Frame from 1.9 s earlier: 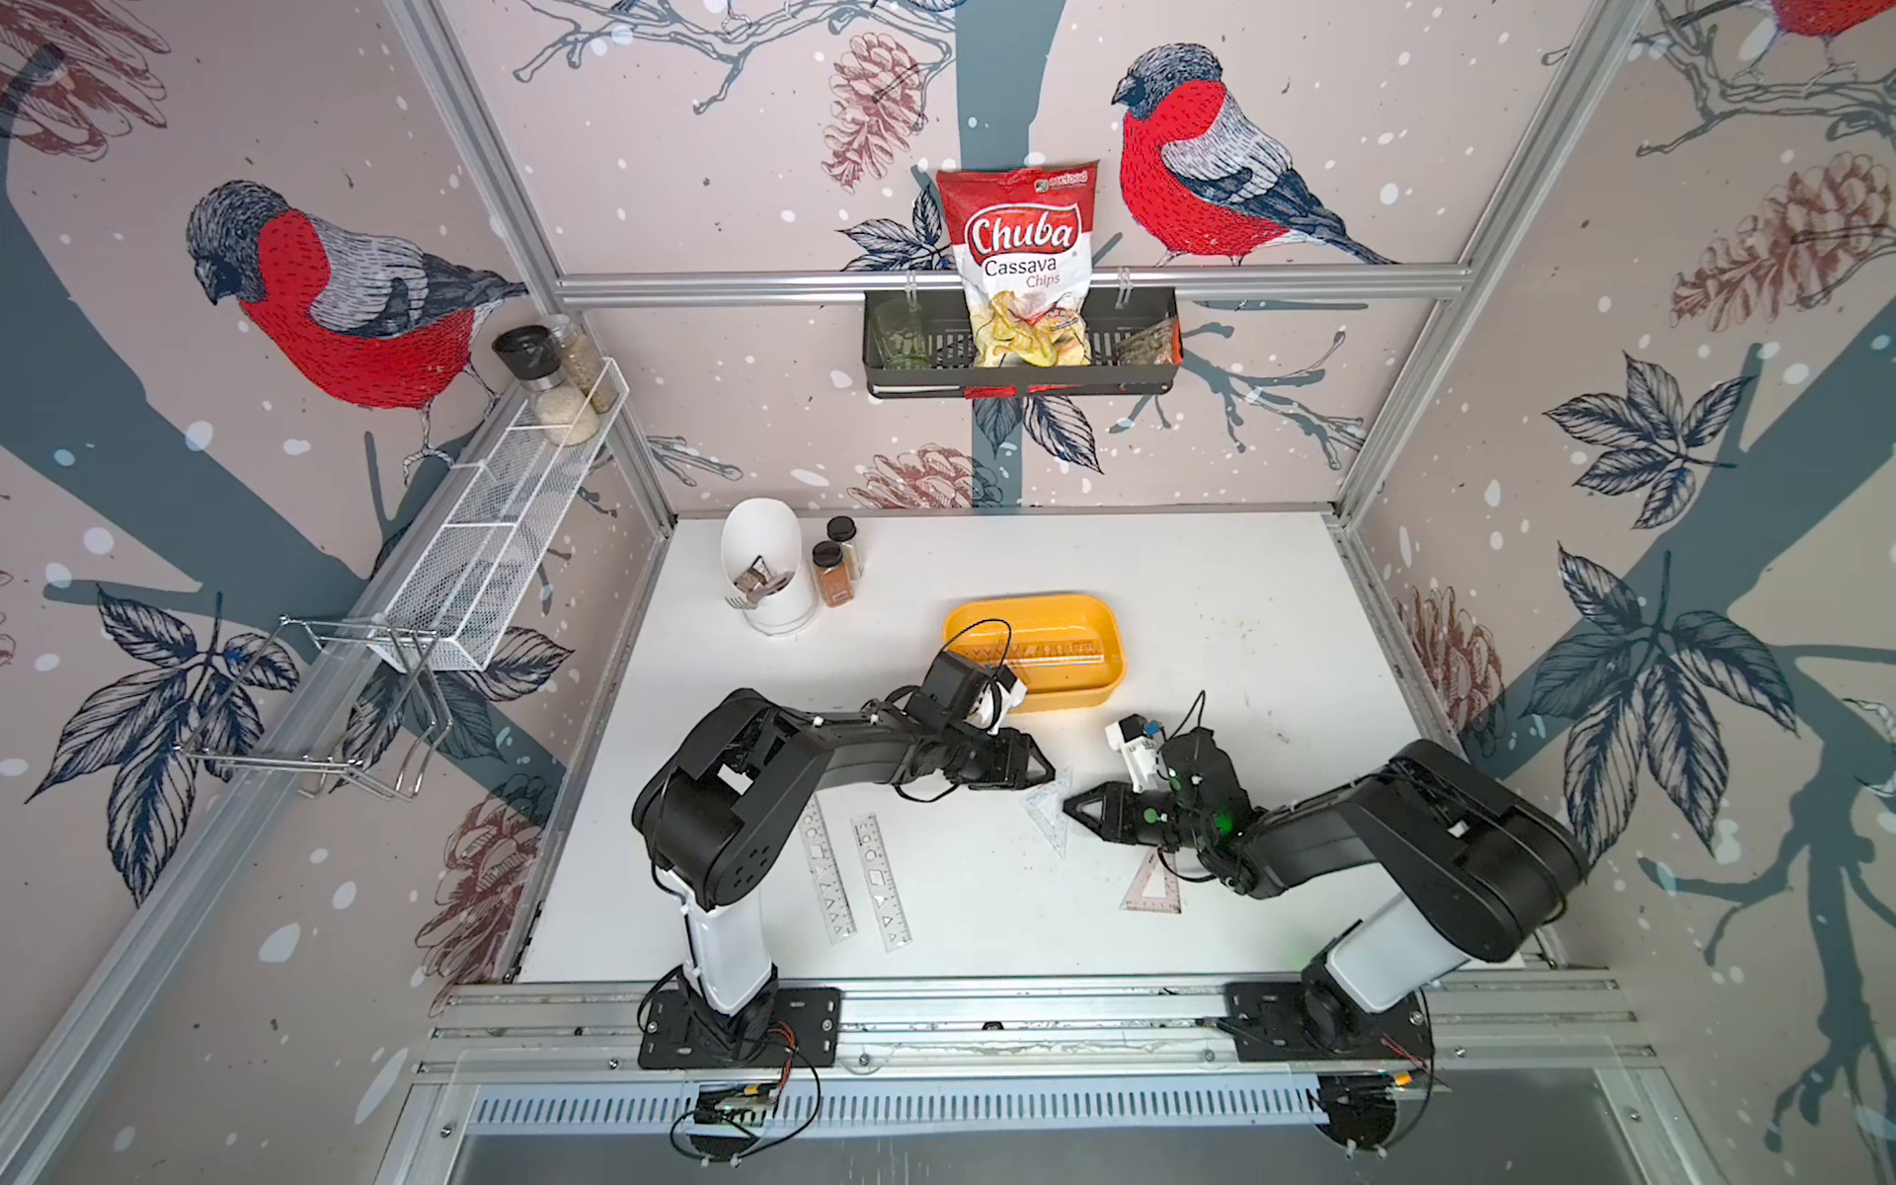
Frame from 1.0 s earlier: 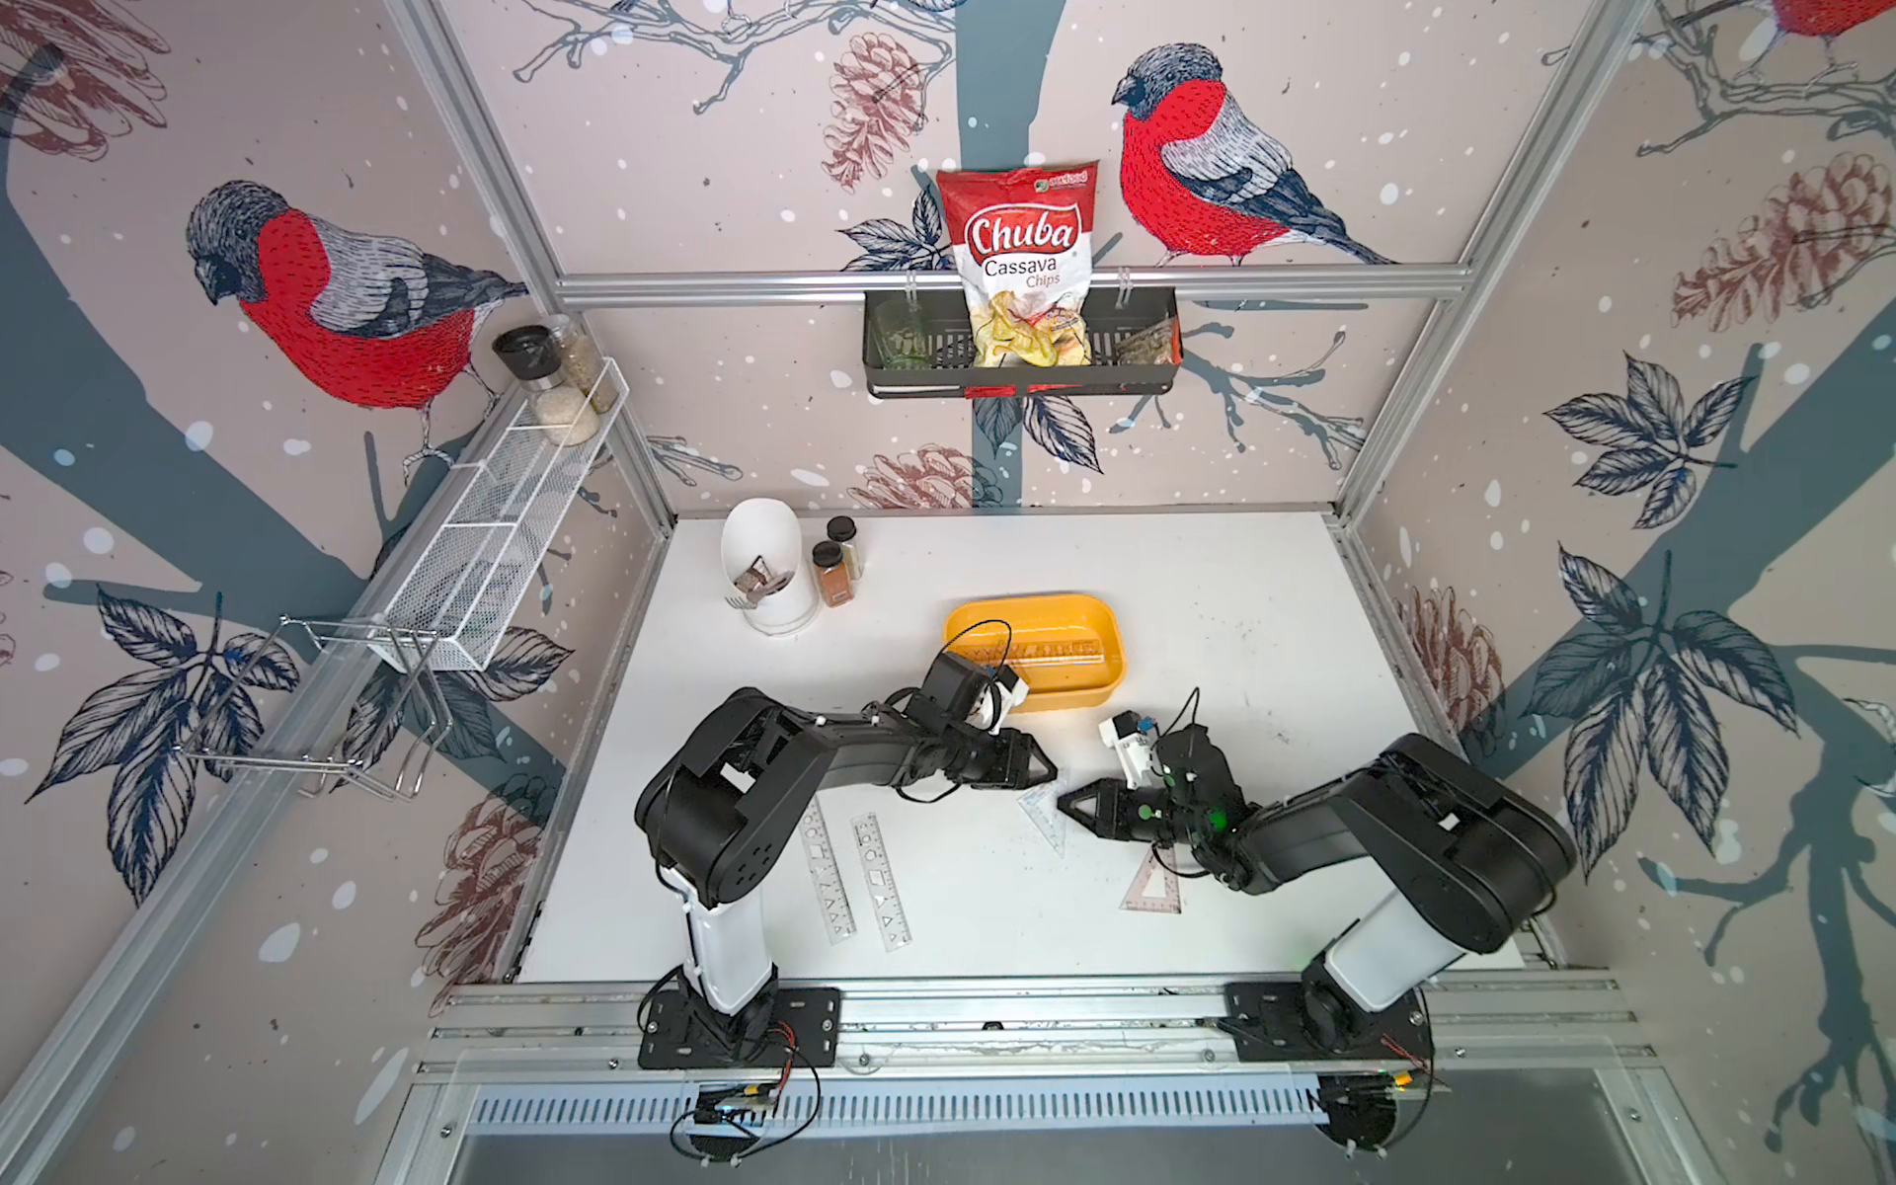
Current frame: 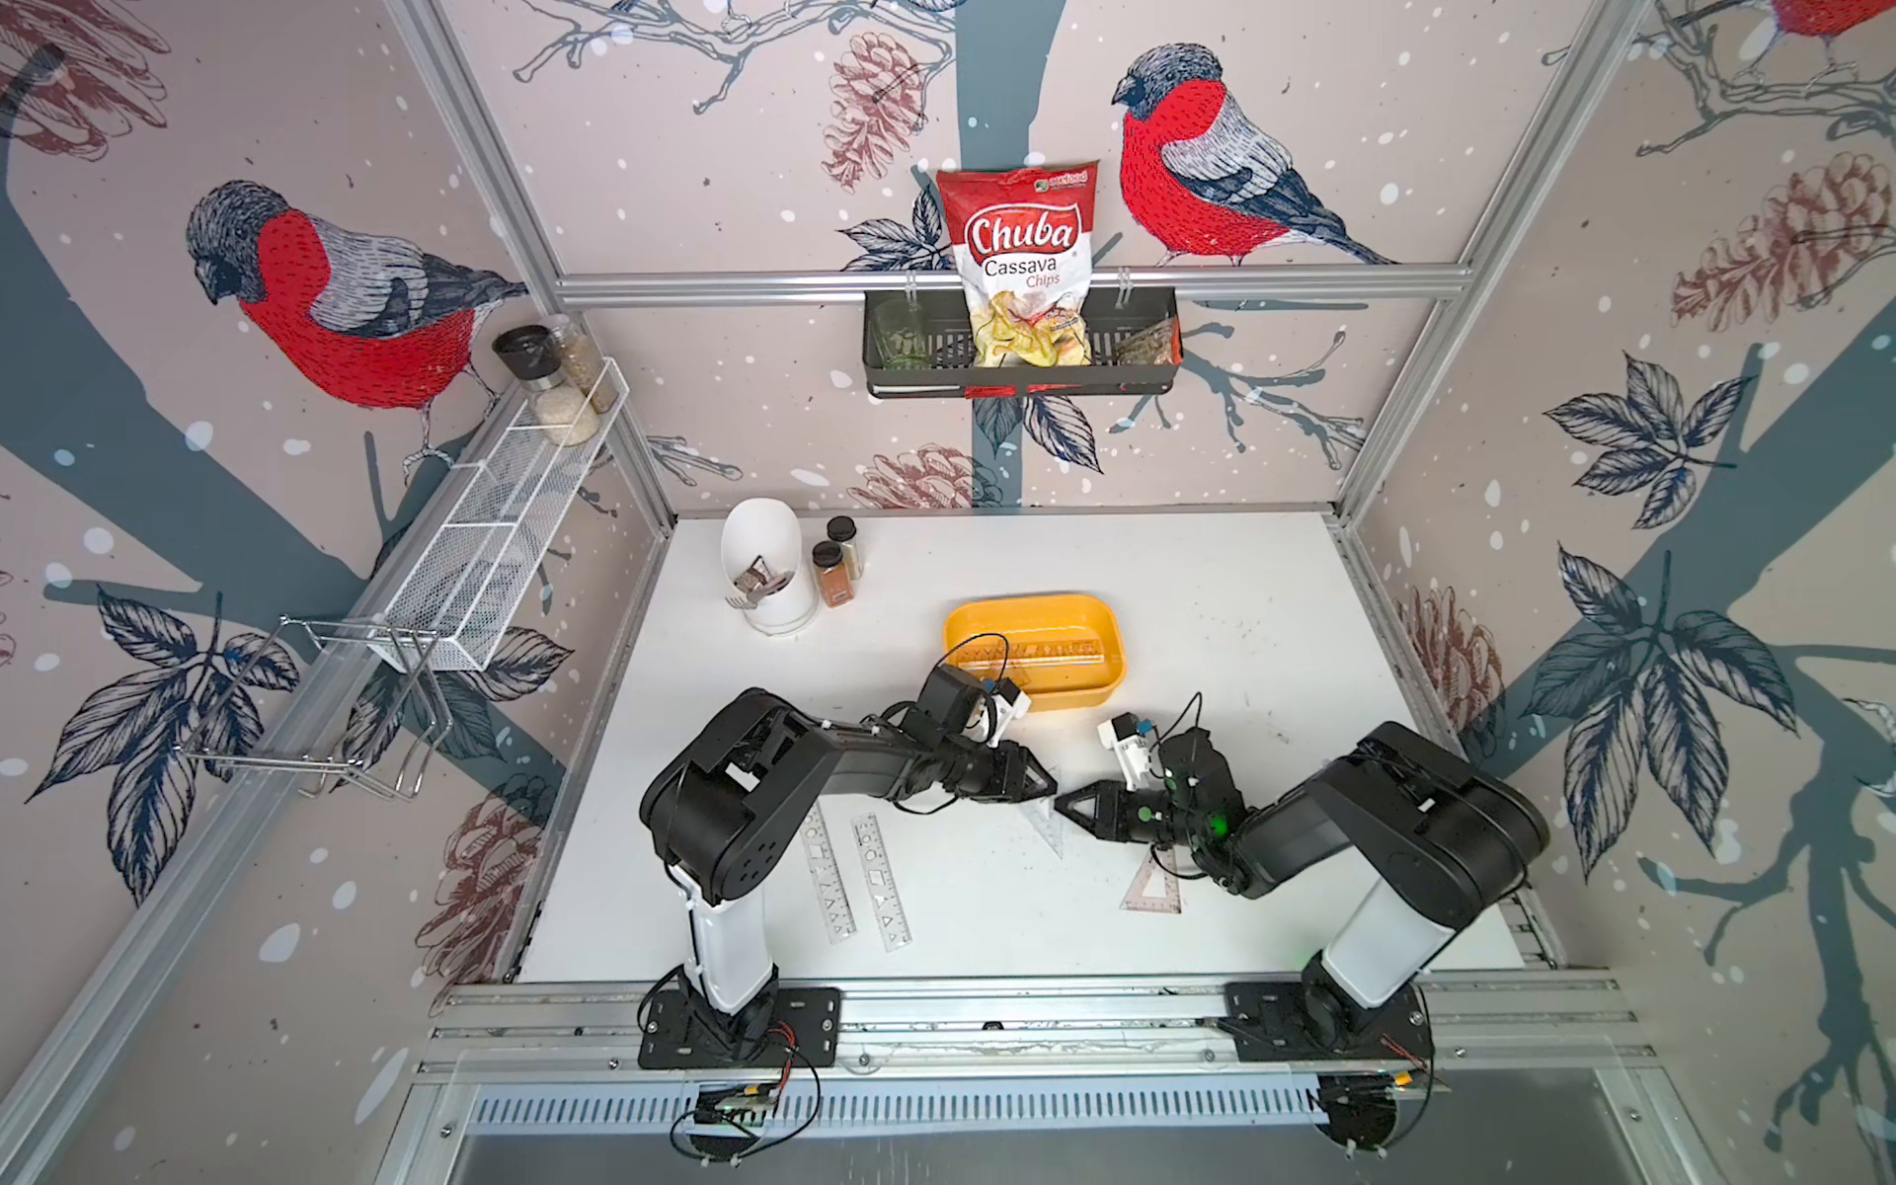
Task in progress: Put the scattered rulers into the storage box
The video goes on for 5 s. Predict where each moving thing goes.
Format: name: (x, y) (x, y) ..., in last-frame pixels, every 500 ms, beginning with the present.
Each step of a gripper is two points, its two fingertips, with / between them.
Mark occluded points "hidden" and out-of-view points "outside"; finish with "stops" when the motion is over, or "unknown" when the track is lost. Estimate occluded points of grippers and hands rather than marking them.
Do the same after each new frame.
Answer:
clear triangle ruler: (1043, 812) (1033, 809) (1031, 766) (1028, 703) (1022, 633) (1025, 635) (1028, 643) stops
robot's left gripper: (1033, 795)/(1052, 794) (1035, 804)/(1038, 804) (1037, 717)/(1039, 716) (1036, 701)/(1037, 700) (1001, 652)/(1023, 643) (973, 649)/(998, 642) (970, 658)/(996, 652) (971, 659)/(996, 652) (1012, 699)/(1041, 699) (1027, 769)/(1068, 776) (1022, 776)/(1063, 783)
robot's right gripper: (1057, 805)/(1061, 806) (1060, 791)/(1068, 792) (1054, 763)/(1065, 765) (1044, 742)/(1045, 743) (1029, 668)/(1030, 668) (1045, 649)/(1047, 649) (1048, 662)/(1049, 662) (1047, 658)/(1060, 658) (1090, 704)/(1110, 702) (1132, 850)/(1159, 852) (1148, 865)/(1177, 869)

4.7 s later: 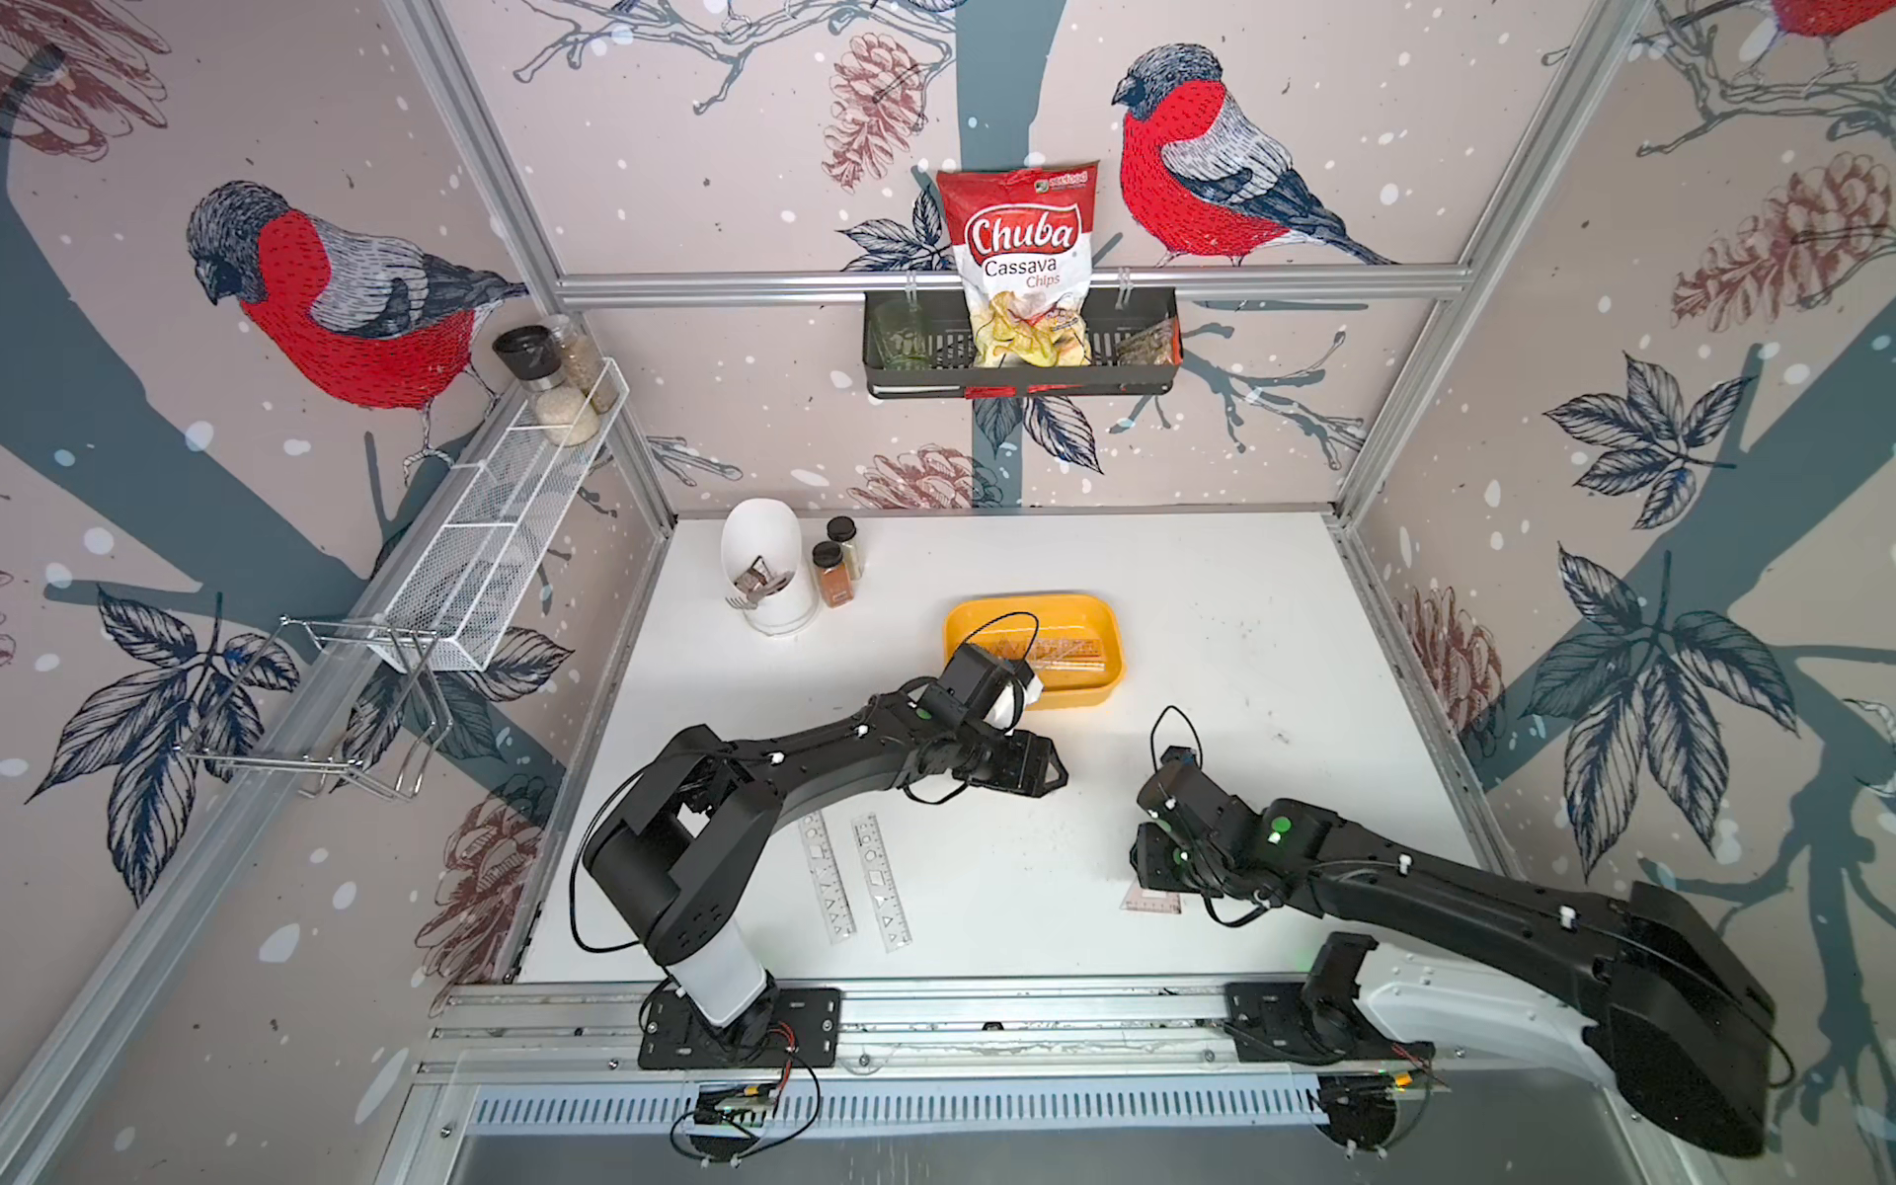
pink triangle ruler: (1155, 874) (1154, 874) (1131, 847) (1097, 808) (1075, 794) (1075, 794) (1074, 793) (1073, 791) (1070, 791) (1064, 779) (1059, 775)
robot's left gripper: (1024, 772)/(1066, 779) (1023, 775)/(1064, 782) (1019, 777)/(1060, 784) (996, 781)/(1037, 786) (1013, 791)/(1043, 794) (1028, 799)/(1055, 800) (1038, 800)/(1063, 801) (1053, 799)/(1076, 800) (1062, 801)/(1071, 801) (1062, 778)/(1064, 778) (1058, 779)/(1059, 779)
robot's right gripper: (1133, 856)/(1162, 858) (1154, 874)/(1181, 878) (1142, 844)/(1155, 846) (1092, 788)/(1105, 790) (1094, 778)/(1101, 779) (1092, 786)/(1096, 787) (1089, 794)/(1092, 794) (1087, 794)/(1089, 794) (1086, 796)/(1088, 797) (1100, 745)/(1114, 747) (1079, 742)/(1086, 738)

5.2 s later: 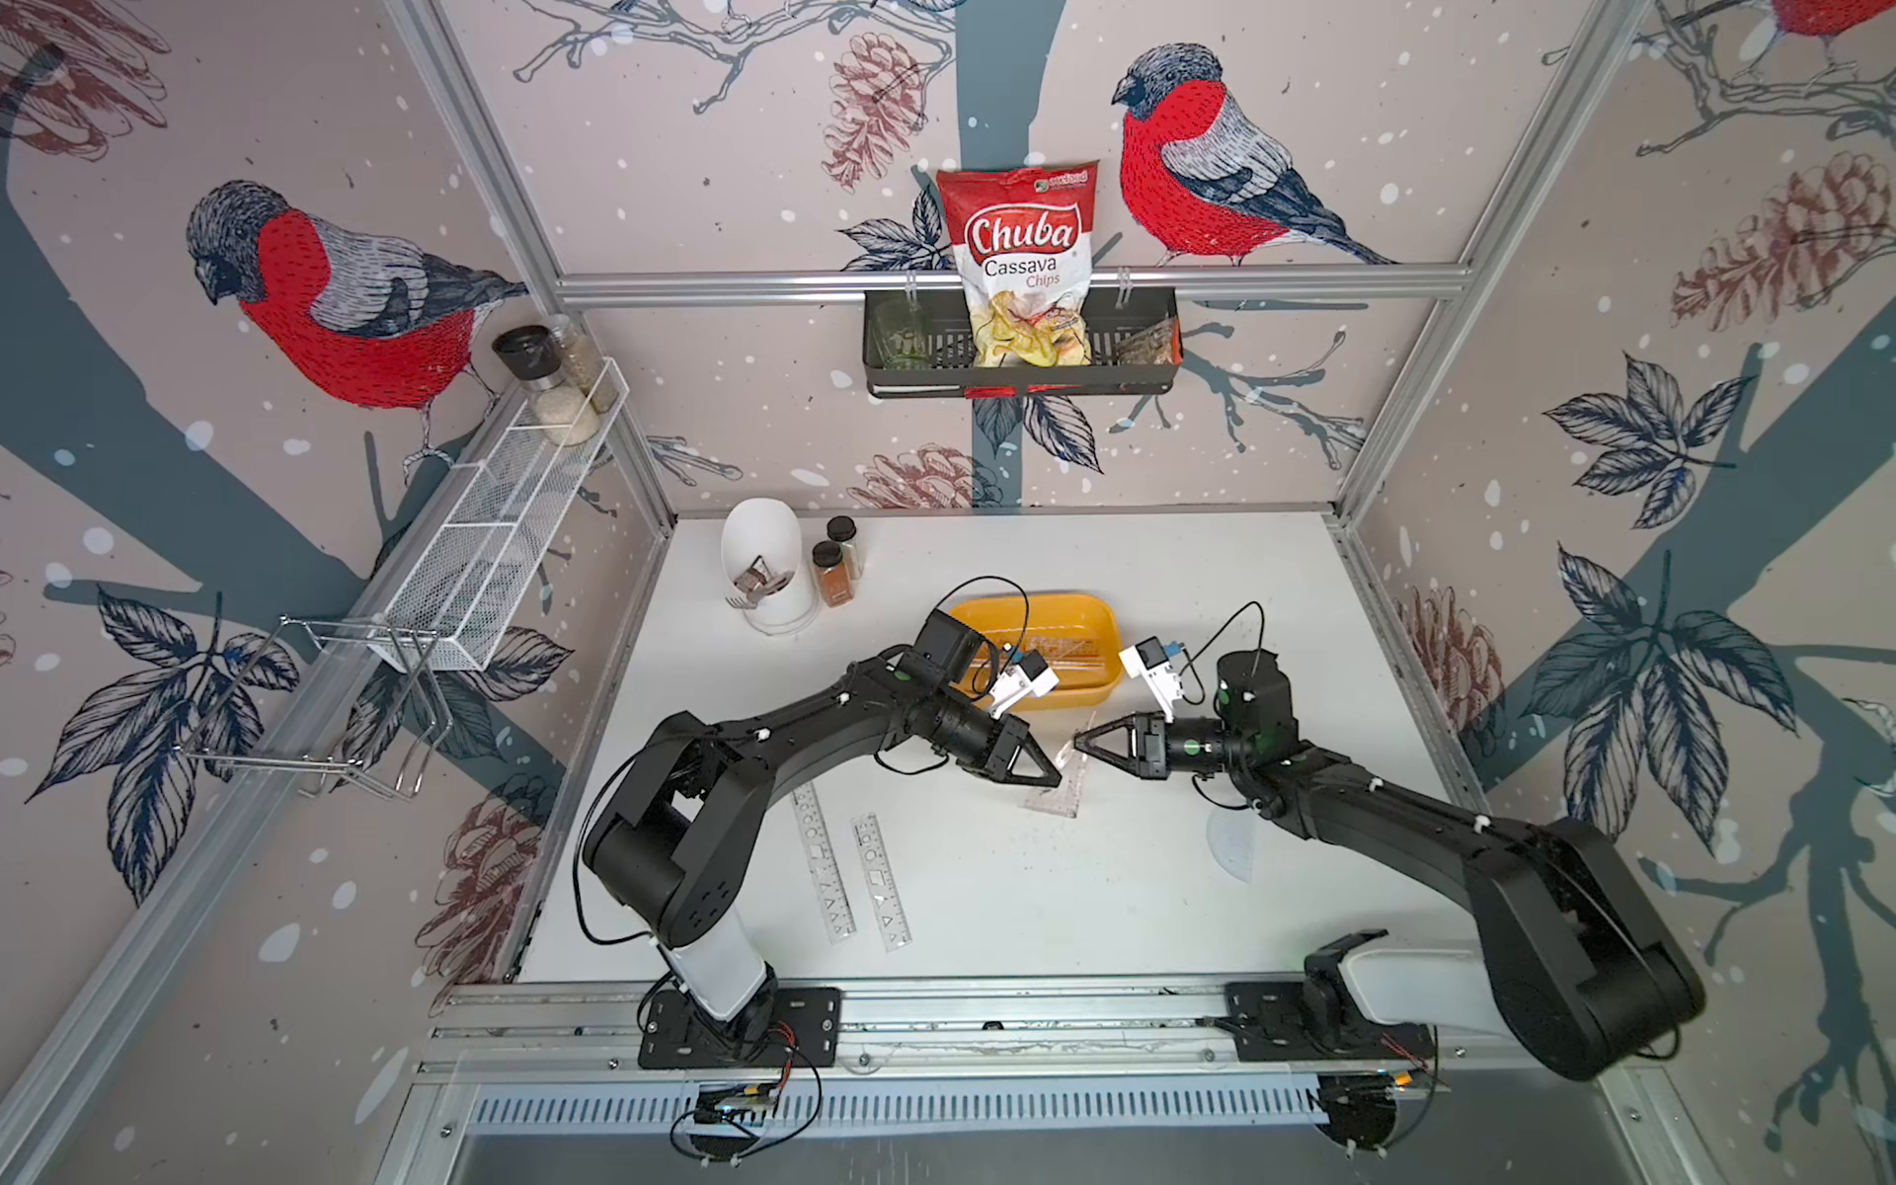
pink triangle ruler: (1058, 779) (1055, 732) (1034, 698) (1013, 664) (1018, 659) (1032, 652) stops
clear bluish protractor: (1232, 838) (1232, 838) (1232, 838) (1232, 838) (1232, 838) (1232, 838) (1232, 838) (1219, 834) (1141, 802) (1095, 788) (1093, 788)
robot's left gripper: (1058, 781)/(1059, 781) (1019, 735)/(1040, 737) (947, 659)/(984, 661) (939, 675)/(976, 677) (939, 674)/(975, 675) (991, 710)/(1029, 716) (1022, 728)/(1065, 737) (1018, 735)/(1061, 745) (1016, 732)/(1059, 742) stops
robot's right gripper: (1076, 742)/(1078, 741) (1074, 693)/(1075, 693) (1045, 598)/(1046, 599) (1014, 634)/(1015, 634) (1020, 626)/(1034, 627) (1113, 685)/(1144, 692) (1209, 793)/(1259, 823) (1204, 822)/(1251, 846) (1147, 789)/(1187, 800) (1061, 796)/(1111, 785) (1061, 832)/(1082, 827)

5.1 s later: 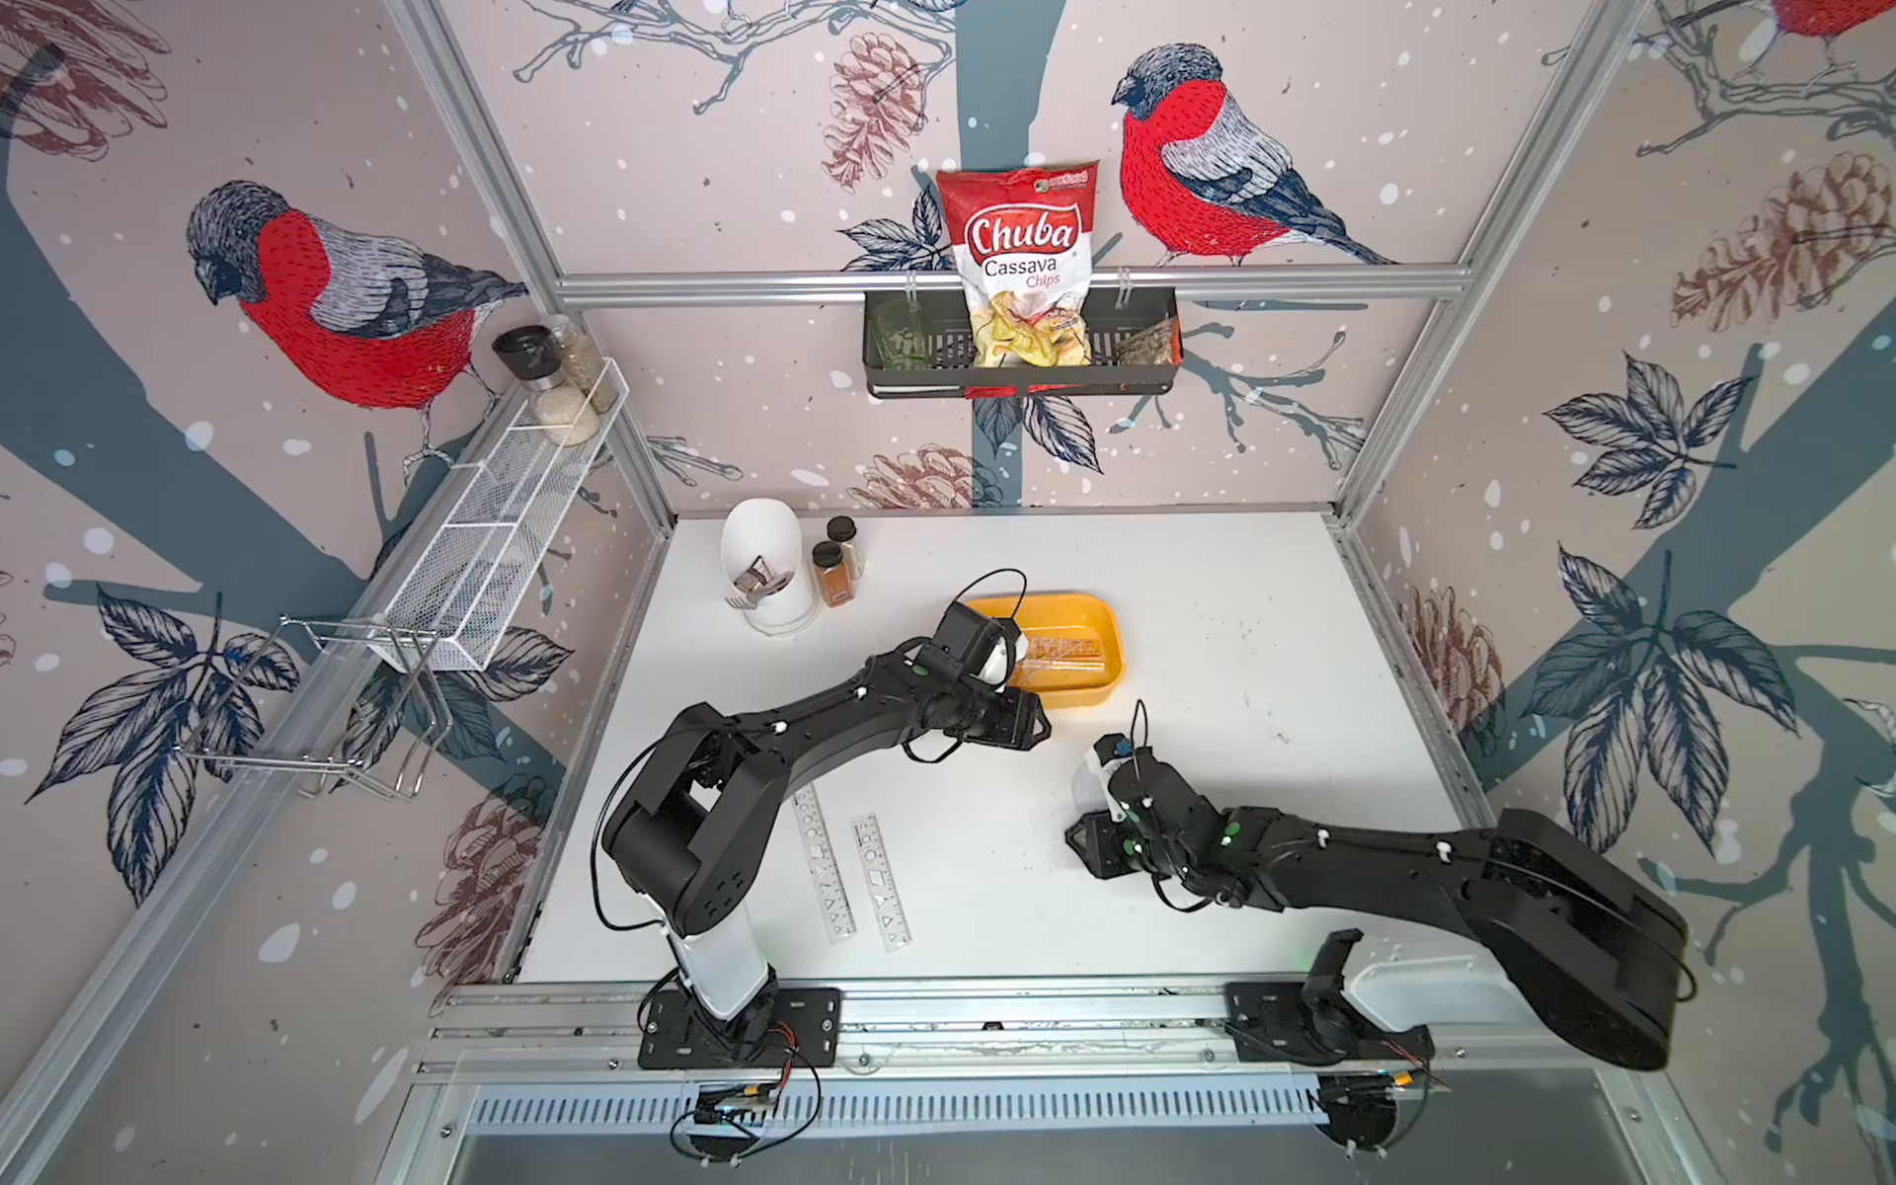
robot's left gripper: (1012, 726)/(1049, 731) (1068, 734)/(1102, 740) (1082, 764)/(1113, 772) (1073, 777)/(1102, 787) (1056, 772)/(1080, 775) (1068, 768)/(1092, 770) (1078, 769)/(1101, 770) (1070, 771)/(1092, 772) (1069, 774)/(1094, 775) (1064, 778)/(1096, 781) (1054, 786)/(1087, 791)
robot's right gripper: (1069, 835)/(1089, 831) (1126, 804)/(1148, 808) (1134, 804)/(1154, 810) (1124, 798)/(1140, 803) (1121, 779)/(1126, 781) (1120, 784)/(1124, 786) (1117, 784)/(1121, 786) (1112, 768)/(1117, 770) (1111, 781)/(1115, 783) stops

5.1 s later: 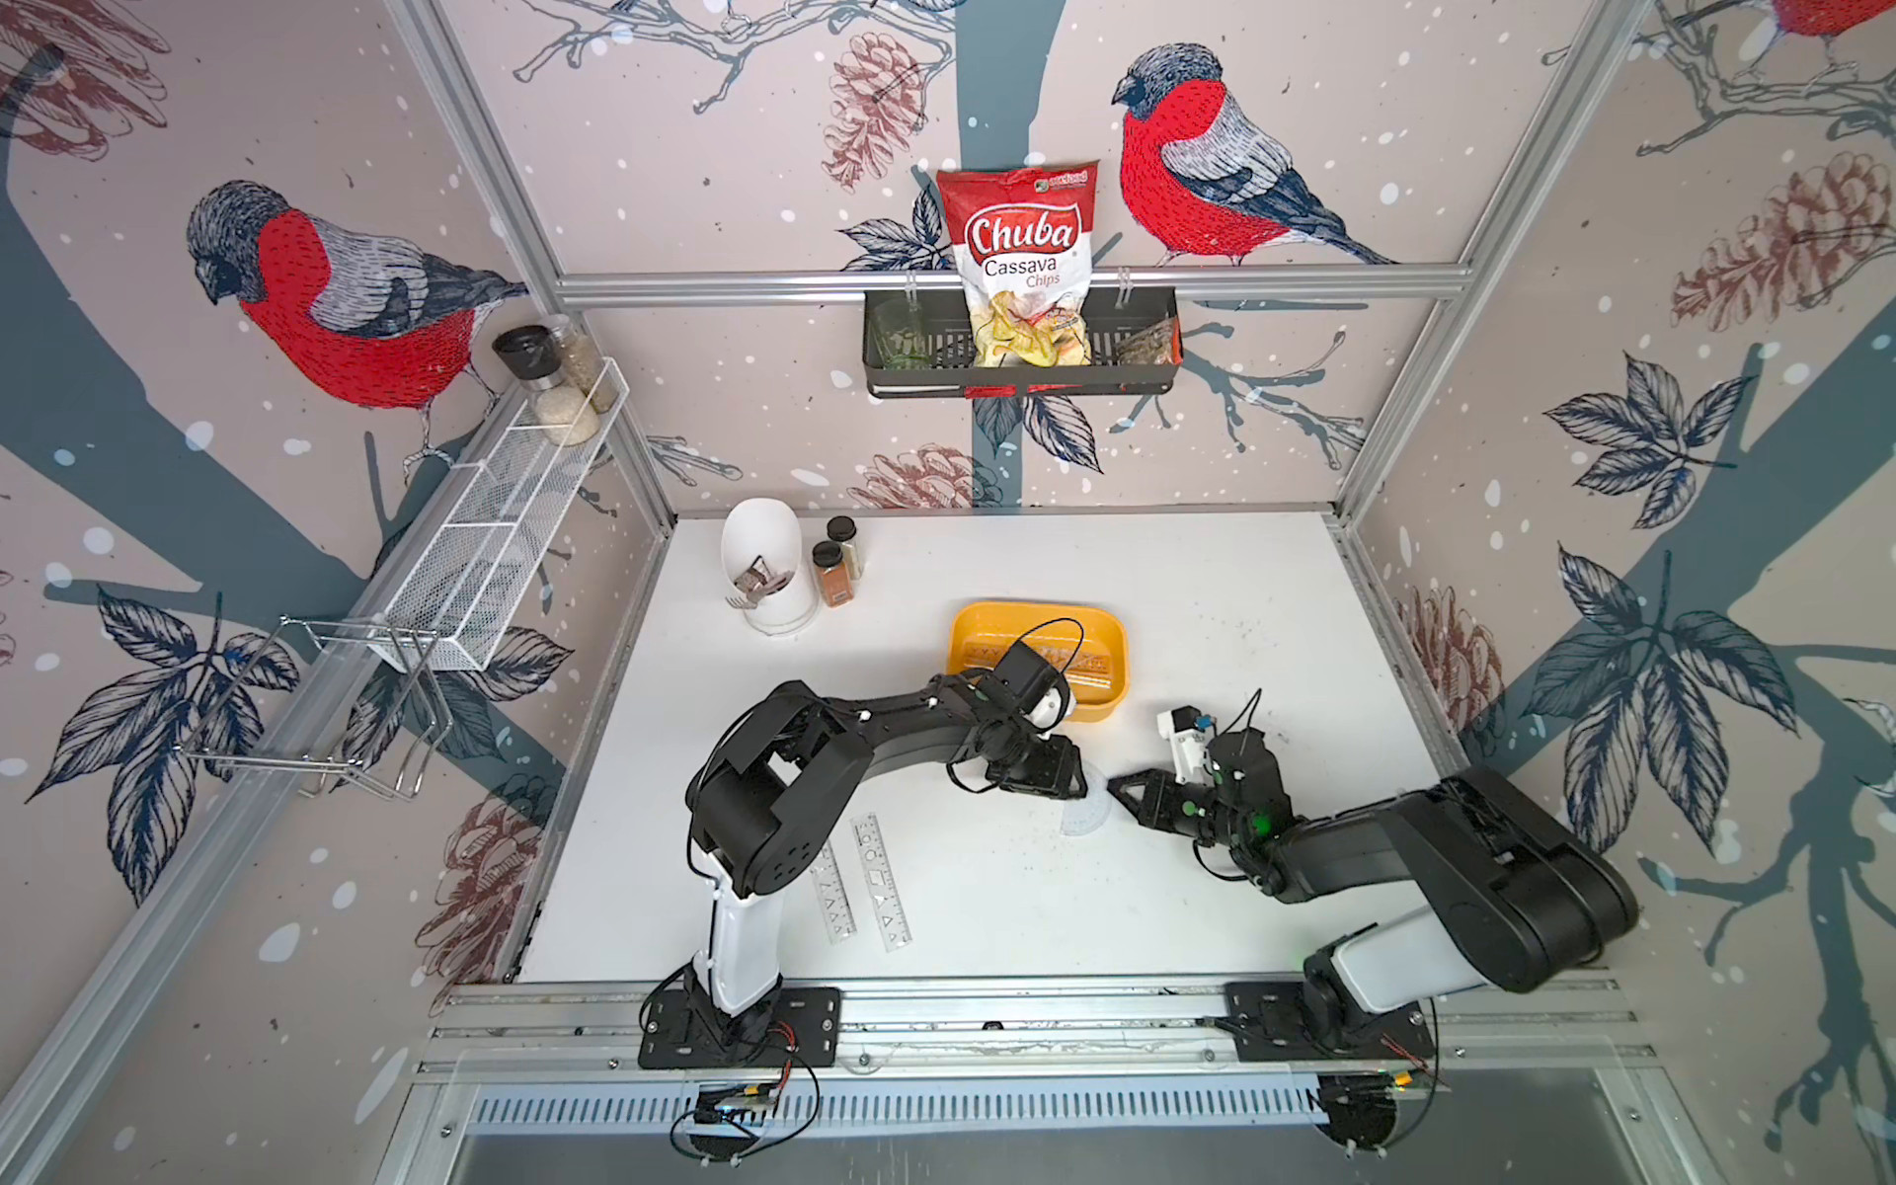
clear bluish protractor: (1084, 797) (1082, 802) (1078, 809) (1075, 812) (1074, 811) (1068, 805) (1058, 800) (1048, 792) (1045, 794) (1045, 734) (1049, 643)
robot's left gripper: (1053, 788)/(1085, 793) (1036, 794)/(1067, 797) (1045, 814)/(1071, 815) (1053, 813)/(1080, 812) (1045, 808)/(1073, 806) (1045, 800)/(1076, 798) (1056, 797)/(1066, 796) (1050, 771)/(1052, 771) (1050, 788)/(1052, 789) (1004, 733)/(1032, 735) (952, 656)/(991, 658)
robot's right gripper: (1109, 786)/(1115, 787) (1095, 783)/(1101, 785) (1088, 778)/(1094, 779) (1091, 791)/(1097, 792) (1088, 780)/(1094, 781) (1088, 794)/(1093, 795) (1085, 794)/(1090, 795) (1074, 744)/(1084, 740) (1061, 765)/(1062, 762) (1060, 704)/(1061, 703) (1069, 608)/(1070, 608)

